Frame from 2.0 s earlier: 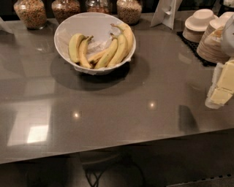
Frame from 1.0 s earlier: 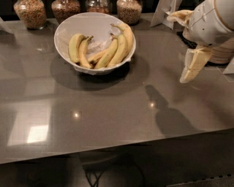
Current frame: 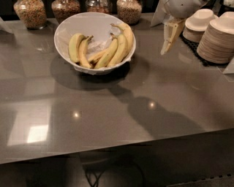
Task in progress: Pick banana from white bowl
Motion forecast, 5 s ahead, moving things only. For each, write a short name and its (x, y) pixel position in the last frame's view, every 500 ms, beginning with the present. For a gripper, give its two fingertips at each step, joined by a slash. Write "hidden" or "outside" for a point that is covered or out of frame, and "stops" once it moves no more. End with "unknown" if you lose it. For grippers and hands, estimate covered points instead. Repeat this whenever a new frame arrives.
robot gripper: (151, 0)/(162, 54) (145, 0)/(161, 52) (129, 0)/(154, 47) (112, 5)/(145, 43) (104, 20)/(136, 42) (110, 29)/(131, 42) (116, 35)/(125, 41) (112, 33)/(135, 47) (111, 35)/(137, 51) (117, 39)/(136, 51) (116, 37)/(136, 49)

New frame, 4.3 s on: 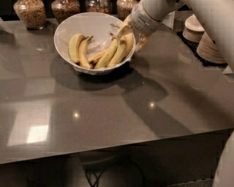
robot gripper: (118, 40)/(136, 51) (116, 38)/(136, 50) (116, 35)/(139, 49) (116, 32)/(143, 47) (119, 33)/(142, 46) (121, 34)/(139, 44) (119, 33)/(137, 44) (117, 32)/(135, 44) (115, 34)/(133, 46) (114, 36)/(132, 47) (113, 37)/(131, 49)

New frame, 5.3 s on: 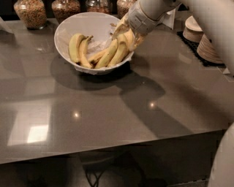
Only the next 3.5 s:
greenish-yellow banana: (120, 51) (119, 51) (119, 51) (119, 51) (120, 50) (122, 47) (127, 42) (133, 38)
pale yellow banana: (127, 38) (125, 37) (125, 37) (124, 37) (124, 38) (123, 40) (122, 40) (122, 41)
robot gripper: (113, 39)/(131, 50) (113, 40)/(129, 51) (114, 41)/(129, 52) (115, 42)/(129, 52) (117, 41)/(129, 50) (121, 38)/(131, 47) (127, 32)/(138, 40) (133, 28)/(144, 38)

